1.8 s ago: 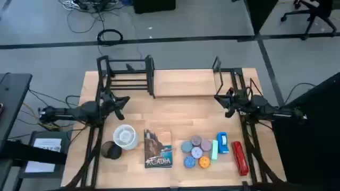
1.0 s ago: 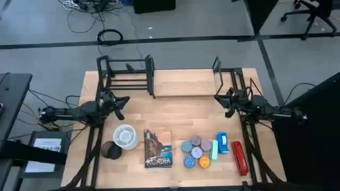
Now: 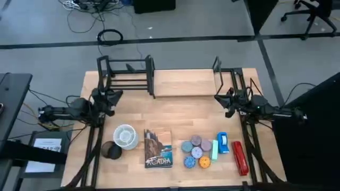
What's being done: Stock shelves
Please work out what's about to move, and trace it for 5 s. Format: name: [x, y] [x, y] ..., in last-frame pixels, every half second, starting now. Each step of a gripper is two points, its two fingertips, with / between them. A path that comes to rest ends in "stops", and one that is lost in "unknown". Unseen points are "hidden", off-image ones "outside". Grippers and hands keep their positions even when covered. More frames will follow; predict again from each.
white pen holder: [126, 137] [126, 137] [126, 137] [126, 137] [135, 134] [152, 114] [170, 82] [178, 70] stops
left gripper: [123, 92]/[123, 91] [128, 105]/[135, 102] [127, 121]/[137, 117] [127, 131]/[133, 127] [136, 129]/[140, 126] [150, 107]/[152, 105] [165, 77]/[165, 74] [171, 65]/[171, 63] [171, 67]/[171, 64] stops

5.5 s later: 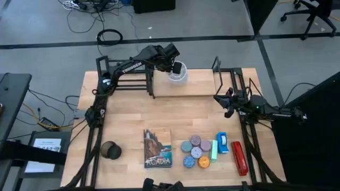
white pen holder: [178, 73] [175, 75] [173, 76] [171, 77] [168, 74] [167, 71] stops
left gripper: [171, 70]/[171, 66] [169, 71]/[168, 67] [168, 73]/[166, 69] [168, 73]/[164, 65] [172, 78]/[169, 72] [175, 81]/[173, 77] [175, 81]/[173, 77] [165, 99]/[165, 94] [154, 118]/[156, 111] [134, 133]/[139, 125] [120, 142]/[125, 134]

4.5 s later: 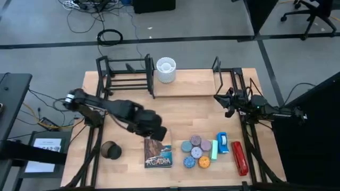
black mesh cup: [111, 150] [111, 150] [111, 150] [115, 147] [140, 122] [162, 112] [178, 108] stops
left gripper: [134, 133]/[139, 125] [120, 142]/[125, 134] [109, 149]/[112, 142] [114, 146]/[115, 143] [137, 122]/[139, 120] [159, 112]/[161, 109] [175, 108]/[176, 104] [173, 107]/[177, 99] [157, 107]/[161, 98] [142, 107]/[146, 98] [134, 108]/[138, 100]
right gripper: [214, 95]/[214, 97] [214, 95]/[214, 97] [214, 95]/[214, 96] [216, 94]/[216, 95] [216, 93]/[216, 95] [216, 93]/[216, 95] [215, 94]/[215, 95] [211, 99]/[211, 100] [194, 103]/[194, 108] [181, 105]/[183, 112] [177, 104]/[181, 111]

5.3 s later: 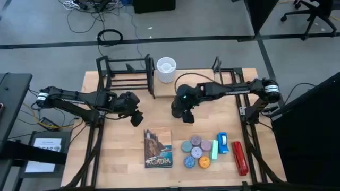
black mesh cup: [178, 108] [179, 107] [186, 97] [201, 67] [208, 64] [207, 69] stops
left gripper: [132, 111]/[137, 102] [133, 112]/[138, 103] [134, 111]/[139, 103] [135, 110]/[139, 101] [135, 108]/[139, 100] [135, 108]/[139, 100] [133, 113]/[137, 104] [132, 118]/[135, 108] [130, 124]/[133, 114] [129, 135]/[132, 125] [136, 142]/[137, 131]
right gripper: [177, 104]/[181, 110] [180, 106]/[182, 108] [186, 95]/[188, 98] [201, 64]/[203, 66] [207, 60]/[209, 63] [206, 65]/[208, 68] [196, 72]/[197, 77] [186, 80]/[187, 86] [176, 92]/[175, 98] [166, 113]/[165, 120] [166, 120]/[168, 126]

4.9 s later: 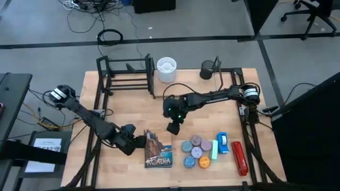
Acadia notebook: [158, 148] [158, 148] [156, 149] [155, 149] [154, 143] [156, 136] [157, 131] [148, 102] [139, 72] [136, 61] [138, 63]
left gripper: [134, 141]/[135, 130] [144, 145]/[141, 135] [147, 144]/[144, 136] [147, 143]/[145, 139] [147, 138]/[146, 135] [149, 134]/[148, 131] [149, 131]/[148, 128] [142, 106]/[140, 103] [135, 81]/[133, 79] [134, 71]/[132, 70] [137, 71]/[135, 70]
right gripper: [166, 118]/[168, 125] [165, 128]/[166, 131] [164, 128]/[166, 131] [169, 118]/[171, 120] [171, 118]/[173, 121] [174, 121]/[176, 124] [177, 123]/[178, 126] [177, 116]/[178, 120] [177, 109]/[178, 114] [178, 102]/[178, 107] [178, 96]/[178, 100]

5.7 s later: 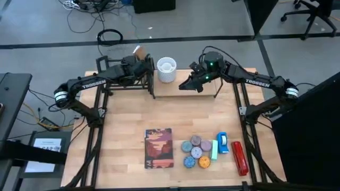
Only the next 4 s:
left gripper: [142, 71]/[140, 70] [144, 69]/[142, 69] [145, 69]/[143, 69] [146, 69]/[143, 69] [147, 68]/[142, 68] [147, 68]/[138, 69] [145, 78]/[134, 77] [143, 118]/[138, 109] [141, 131]/[138, 120]
right gripper: [179, 86]/[179, 89] [179, 86]/[179, 89] [179, 86]/[179, 89] [179, 86]/[179, 89] [179, 86]/[179, 89] [179, 86]/[179, 89] [179, 87]/[179, 91] [181, 97]/[181, 101] [184, 110]/[185, 115]

